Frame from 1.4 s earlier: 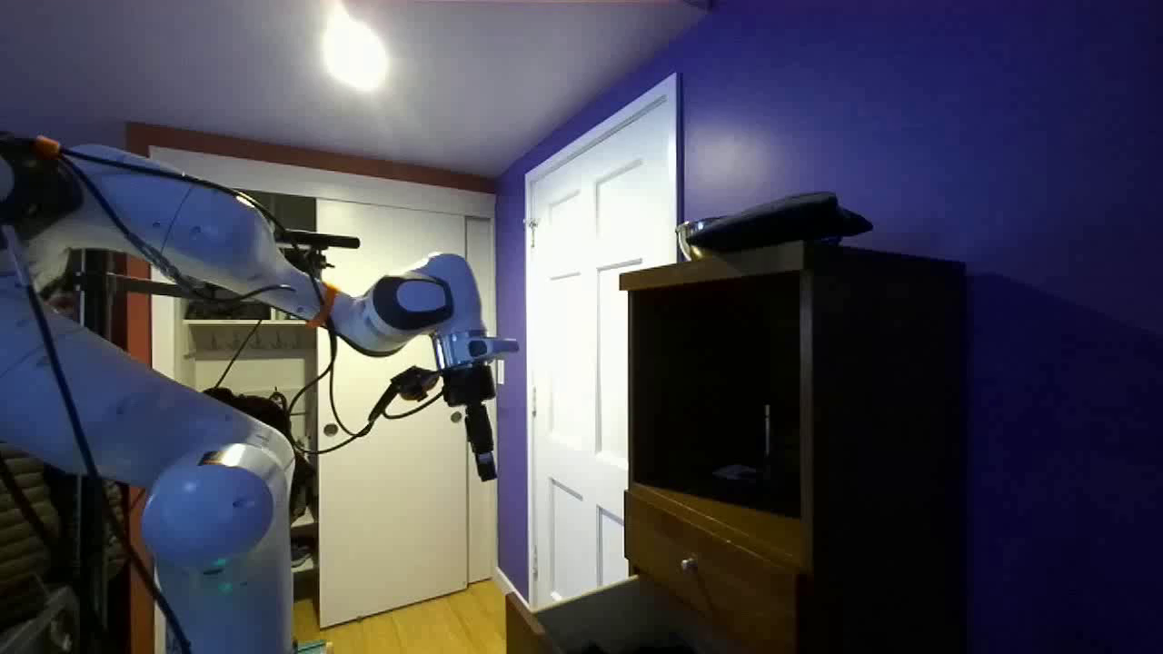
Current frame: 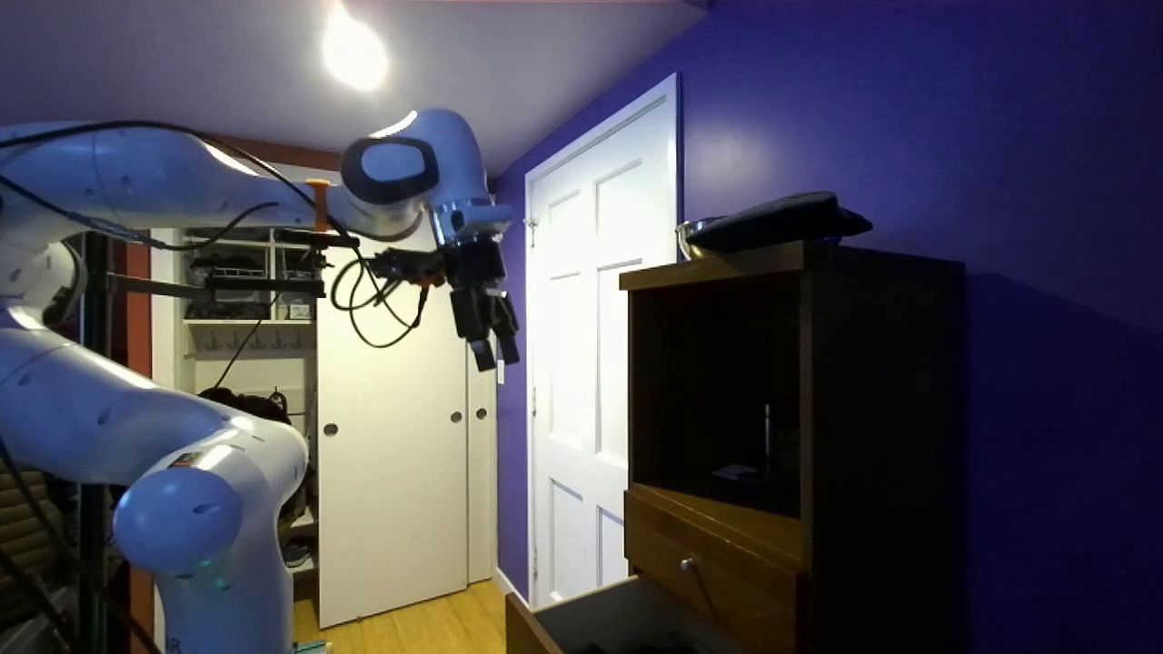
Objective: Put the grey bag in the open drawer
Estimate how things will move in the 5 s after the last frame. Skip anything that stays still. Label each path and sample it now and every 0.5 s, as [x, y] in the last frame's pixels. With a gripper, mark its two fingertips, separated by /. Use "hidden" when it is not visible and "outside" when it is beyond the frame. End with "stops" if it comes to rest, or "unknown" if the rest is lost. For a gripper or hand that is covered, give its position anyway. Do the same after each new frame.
dark grey bag with carabiner: [776, 223] [776, 223] [776, 223] [776, 223] [776, 223] [776, 223] [776, 223] [777, 214] [766, 182] [751, 152] [675, 157]
gripper: [489, 366]/[513, 360] [471, 306]/[507, 301] [532, 229]/[557, 214] [588, 190]/[609, 171] [609, 192]/[629, 168] [706, 234]/[723, 197] [744, 244]/[758, 211] [750, 221]/[755, 208] [742, 180]/[743, 174] [724, 144]/[726, 138] [633, 142]/[637, 138]

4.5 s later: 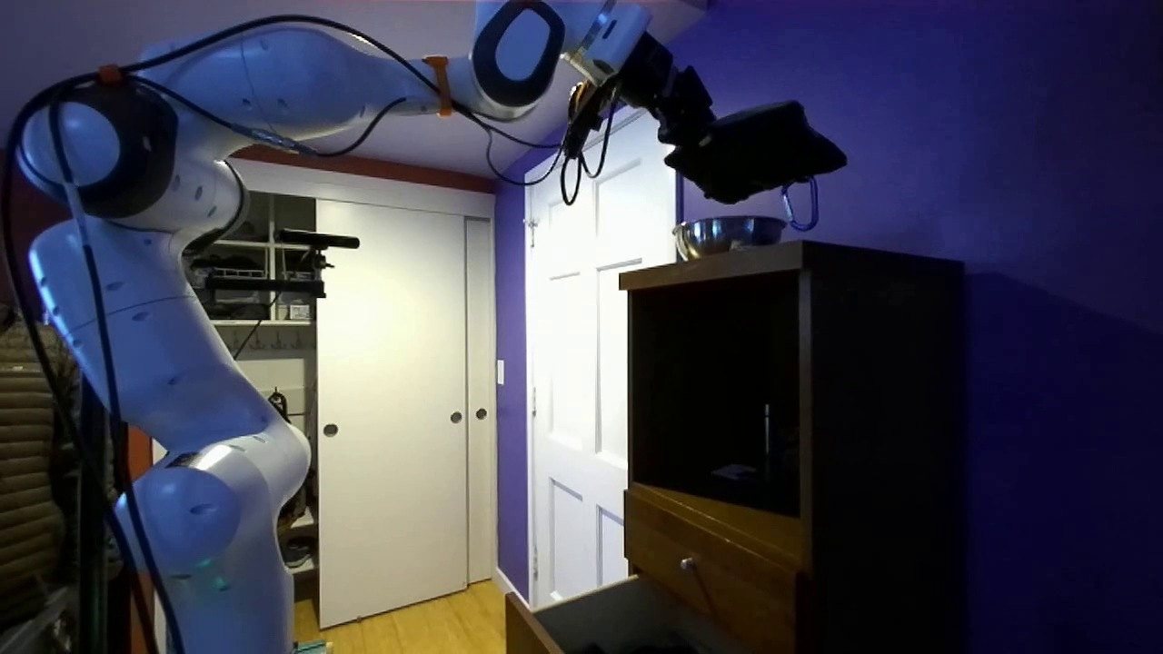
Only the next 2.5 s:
dark grey bag with carabiner: [756, 153] [682, 150] [581, 265] [603, 412] [612, 445] [646, 520]
gripper: [726, 147]/[727, 141] [644, 138]/[647, 133] [567, 246]/[571, 244] [595, 397]/[599, 395] [600, 414]/[603, 412] [641, 492]/[646, 489]

